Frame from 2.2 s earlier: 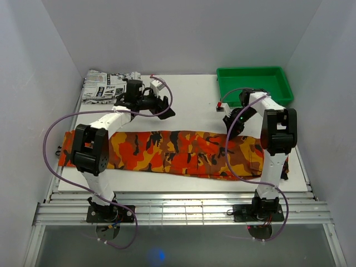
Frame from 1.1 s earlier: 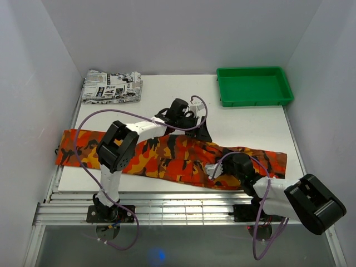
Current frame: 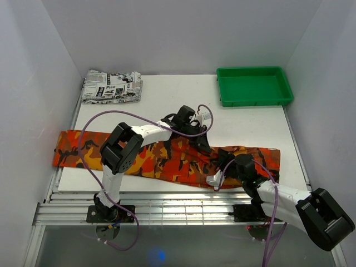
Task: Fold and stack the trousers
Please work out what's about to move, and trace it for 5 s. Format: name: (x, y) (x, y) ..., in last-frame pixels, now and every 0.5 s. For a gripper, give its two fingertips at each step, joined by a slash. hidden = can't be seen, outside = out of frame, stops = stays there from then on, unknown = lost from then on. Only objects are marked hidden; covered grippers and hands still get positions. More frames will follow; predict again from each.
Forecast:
robot's left gripper: (211, 153)/(211, 153) (215, 132)/(221, 135) (207, 154)/(210, 155) (203, 153)/(203, 153) (200, 147)/(200, 147) (204, 145)/(204, 145) (205, 144)/(205, 144) (174, 111)/(184, 123) (182, 130)/(189, 133) (191, 138)/(197, 139) (197, 144)/(199, 144)
robot's right gripper: (218, 150)/(218, 150) (219, 153)/(219, 153) (218, 154)/(218, 154) (226, 157)/(220, 145) (236, 138)/(239, 123) (216, 149)/(218, 138) (208, 146)/(208, 145) (211, 148)/(211, 148) stops

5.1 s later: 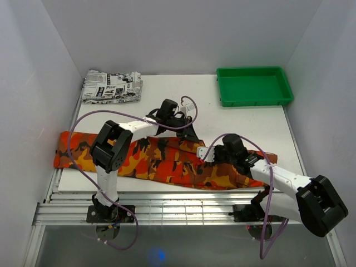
orange camouflage trousers: (170, 160) (172, 156) (177, 152) (192, 150) (197, 151) (197, 150) (196, 150) (196, 150) (193, 149) (191, 148) (197, 148)
robot's left gripper: (199, 142)/(199, 142) (195, 135)/(195, 135) (166, 107)/(178, 113) (99, 127)/(112, 125) (74, 134)/(87, 131) (81, 136)/(89, 134) (81, 138)/(86, 136) (84, 138)/(88, 137) (85, 135)/(85, 135) (74, 127)/(74, 127) (120, 115)/(120, 115)
robot's right gripper: (212, 150)/(212, 150) (215, 142)/(215, 142) (230, 142)/(230, 141) (242, 142)/(242, 142) (239, 137)/(244, 132) (227, 132)/(228, 132) (223, 130)/(231, 125) (263, 132)/(276, 128) (287, 155)/(302, 155) (284, 156)/(299, 155) (280, 156)/(293, 156)

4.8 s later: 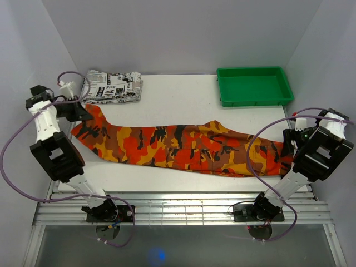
orange camouflage trousers: (191, 148) (203, 149) (209, 149) (212, 150) (213, 150) (213, 150) (213, 150) (213, 150) (196, 146) (172, 140) (171, 140)
robot's left gripper: (93, 117)/(93, 117) (141, 123)/(141, 123) (175, 128)/(175, 128) (188, 137)/(188, 137) (196, 135)/(196, 135) (190, 136)/(202, 135) (123, 126)/(132, 123) (137, 146)/(142, 141) (135, 141)/(135, 141) (110, 129)/(110, 129) (110, 132)/(110, 132)
robot's right gripper: (281, 156)/(295, 156) (280, 157)/(292, 157) (279, 156)/(292, 156) (279, 156)/(292, 157) (277, 158)/(289, 159) (276, 158)/(288, 158) (275, 157)/(287, 157) (276, 158)/(290, 159) (275, 157)/(288, 158) (246, 129)/(252, 128) (186, 114)/(186, 114)

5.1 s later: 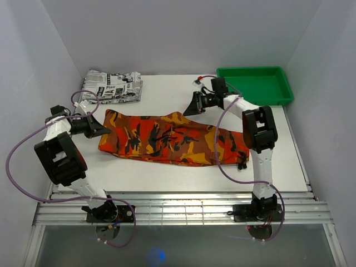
orange camouflage trousers: (171, 140) (170, 138) (161, 133) (164, 133) (168, 133) (179, 136) (189, 138) (193, 138) stops
robot's left gripper: (110, 131)/(110, 131) (108, 131)/(108, 131) (104, 119)/(104, 119) (118, 114)/(118, 114) (132, 111)/(132, 111) (171, 110)/(171, 110) (205, 123)/(205, 123) (222, 136)/(222, 136) (225, 134)/(225, 134) (221, 139)/(232, 137) (180, 114)/(188, 114)
robot's right gripper: (183, 115)/(183, 115) (175, 112)/(176, 112) (225, 84)/(235, 80) (238, 141)/(247, 147) (230, 140)/(235, 143) (230, 144)/(230, 144) (229, 143)/(229, 143) (226, 143)/(226, 143) (225, 143)/(225, 143) (225, 143)/(227, 144) (245, 117)/(253, 119)

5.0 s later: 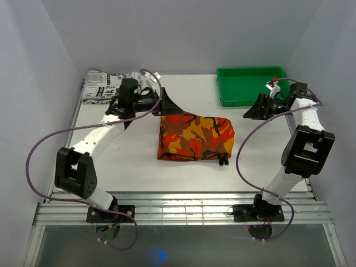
robot's left gripper: (177, 113)/(184, 113) (167, 141)/(169, 138) (165, 149)/(166, 147) (167, 116)/(168, 115) (168, 123)/(171, 119) (173, 104)/(180, 117) (204, 142)/(206, 158) (209, 148)/(210, 154) (210, 151)/(210, 151) (210, 149)/(210, 149) (209, 148)/(209, 150)
robot's right gripper: (242, 116)/(250, 118) (212, 145)/(214, 148) (215, 148)/(218, 152) (216, 121)/(220, 121) (214, 120)/(219, 121) (233, 130)/(243, 132) (232, 144)/(240, 153) (232, 145)/(237, 156) (230, 144)/(234, 155) (225, 143)/(230, 154) (223, 146)/(225, 150)

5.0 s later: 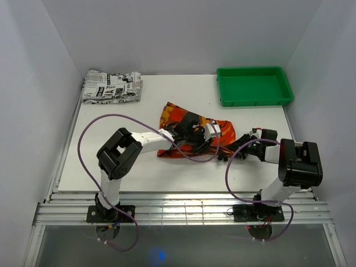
orange camouflage trousers: (194, 135) (192, 134) (190, 133) (190, 133) (189, 130) (184, 125) (171, 114) (150, 101) (128, 89) (110, 79) (111, 86)
robot's left gripper: (208, 147)/(209, 151) (159, 124)/(169, 125) (145, 160)/(154, 151) (151, 153)/(156, 146) (155, 147)/(157, 145) (152, 136)/(152, 136) (141, 120)/(141, 120) (119, 89)/(119, 89) (84, 83)/(84, 83) (80, 94)/(80, 94) (83, 102)/(83, 102)
robot's right gripper: (224, 147)/(224, 149) (221, 148)/(221, 149) (219, 148)/(219, 149) (218, 149)/(218, 149) (216, 148)/(217, 149) (212, 137)/(213, 138) (198, 118)/(199, 117) (177, 84)/(178, 83) (144, 78)/(145, 78) (137, 92)/(138, 91) (138, 95)/(139, 94)

